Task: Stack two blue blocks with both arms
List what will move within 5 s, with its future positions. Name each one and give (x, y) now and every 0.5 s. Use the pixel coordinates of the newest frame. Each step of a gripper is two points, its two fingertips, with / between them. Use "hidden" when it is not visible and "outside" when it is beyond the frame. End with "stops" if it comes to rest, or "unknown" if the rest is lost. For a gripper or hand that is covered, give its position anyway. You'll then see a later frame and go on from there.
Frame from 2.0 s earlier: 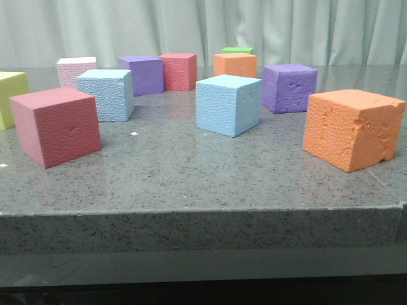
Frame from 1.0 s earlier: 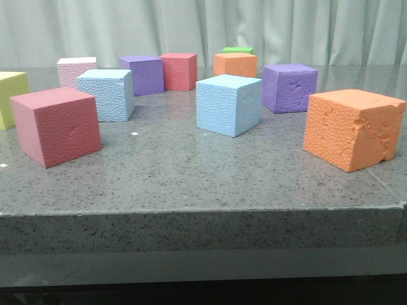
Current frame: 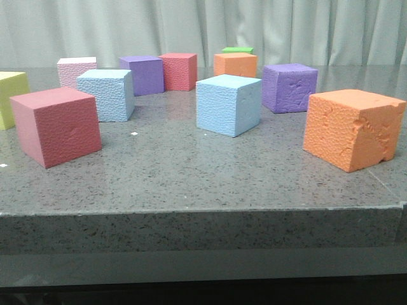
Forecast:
light blue foam block: (229, 105) (229, 105) (229, 105) (229, 105) (229, 105) (229, 105) (229, 105) (229, 105) (231, 104) (234, 103) (205, 67)
robot's right gripper: outside outside outside outside outside outside outside (190, 28)/(229, 28) (208, 70)/(244, 67) (215, 73)/(241, 72) (196, 16)/(225, 19)

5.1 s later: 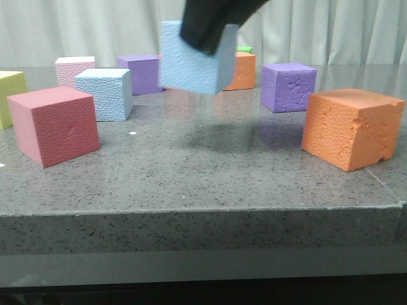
light blue foam block: (198, 57) (172, 134) stops
light blue foam block: (106, 95) (106, 95) (106, 95) (106, 95) (106, 95) (106, 95) (106, 95) (106, 95) (106, 95) (106, 95) (102, 75)
robot's left gripper: outside outside outside outside outside outside outside outside (85, 16)/(131, 10) (99, 55)/(141, 50) (102, 34)/(128, 31)
robot's right gripper: (176, 16)/(205, 19) (149, 96)/(176, 87) (138, 80)/(174, 71) outside outside outside outside outside stops

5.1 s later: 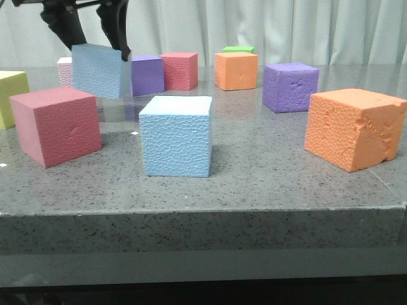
light blue foam block: (102, 71) (120, 21) (149, 4) (179, 67) (182, 69) (174, 71) (171, 72) stops
robot's left gripper: (98, 26)/(124, 23) outside outside outside (177, 1)/outside (169, 3)/outside (163, 4)/outside (161, 4)/outside outside outside outside

